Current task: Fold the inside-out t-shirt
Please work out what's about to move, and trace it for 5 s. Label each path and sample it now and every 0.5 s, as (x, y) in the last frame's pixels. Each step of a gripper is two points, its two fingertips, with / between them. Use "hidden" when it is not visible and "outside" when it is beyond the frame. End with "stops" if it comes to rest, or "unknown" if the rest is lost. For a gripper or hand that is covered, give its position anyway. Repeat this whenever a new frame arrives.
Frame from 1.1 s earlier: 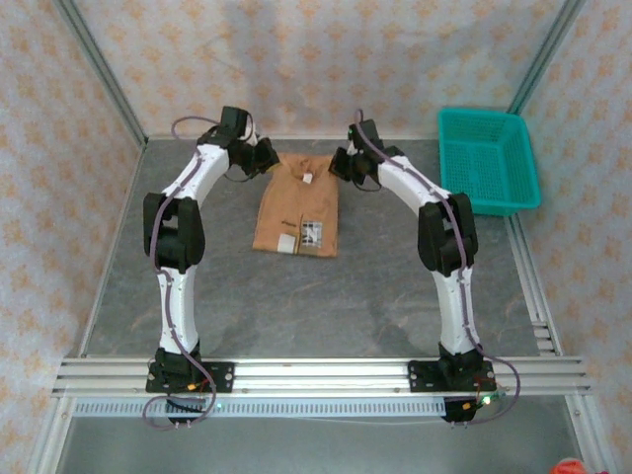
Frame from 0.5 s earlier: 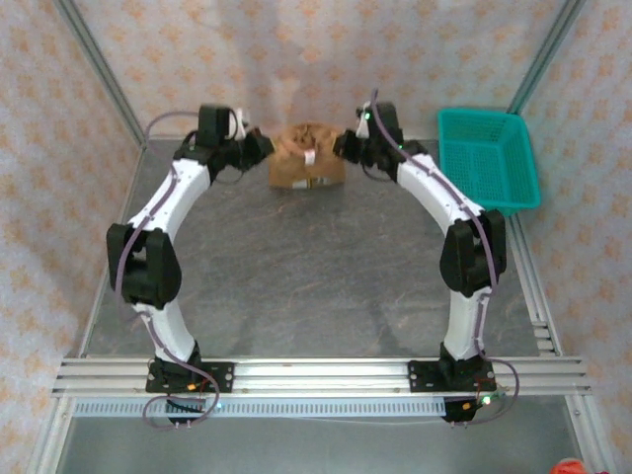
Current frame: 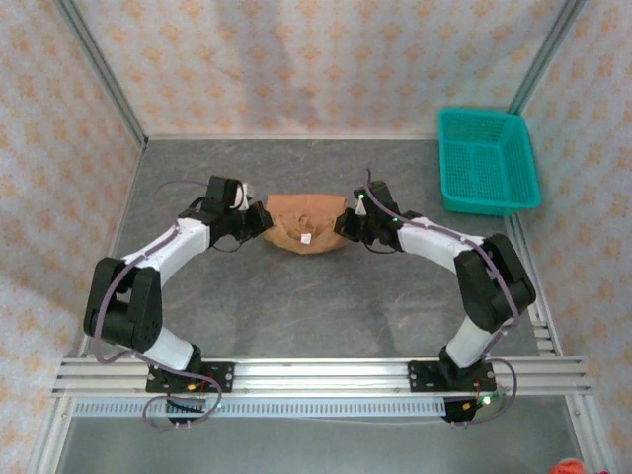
brown t-shirt: (306, 223) (309, 209) (309, 210) (309, 211) (309, 211) (300, 211) (291, 210) (249, 200) (212, 192) (204, 191) (204, 191)
robot's left gripper: (272, 224)/(273, 223) (275, 193)/(275, 193) (269, 206)/(269, 206) (259, 190)/(271, 186) (281, 221)/(287, 217) (266, 206)/(282, 199) (310, 215)/(324, 209) (246, 200)/(260, 196) (206, 192)/(223, 184) (200, 163)/(240, 162) (189, 225)/(226, 225)
robot's right gripper: (336, 228)/(336, 228) (340, 195)/(340, 195) (341, 199)/(343, 200) (344, 182)/(347, 184) (332, 212)/(332, 212) (331, 202)/(341, 210) (383, 186)/(392, 196) (391, 189)/(400, 198) (392, 199)/(402, 208) (419, 179)/(452, 192) (428, 223)/(463, 230)

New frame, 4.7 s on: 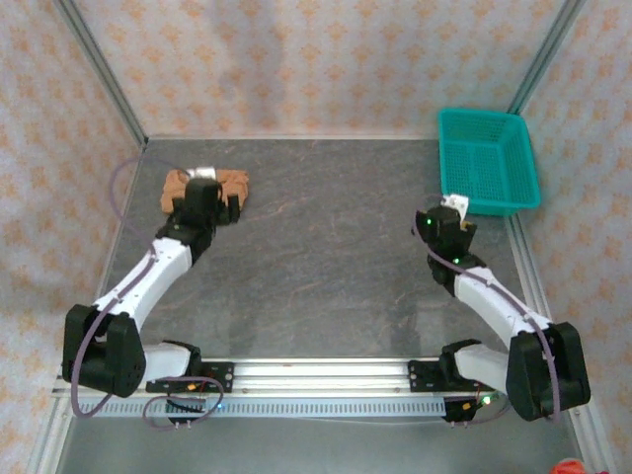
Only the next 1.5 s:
robot's left gripper: (190, 200)/(227, 198) (187, 220)/(223, 219) (188, 224)/(222, 221) (190, 225)/(224, 222)

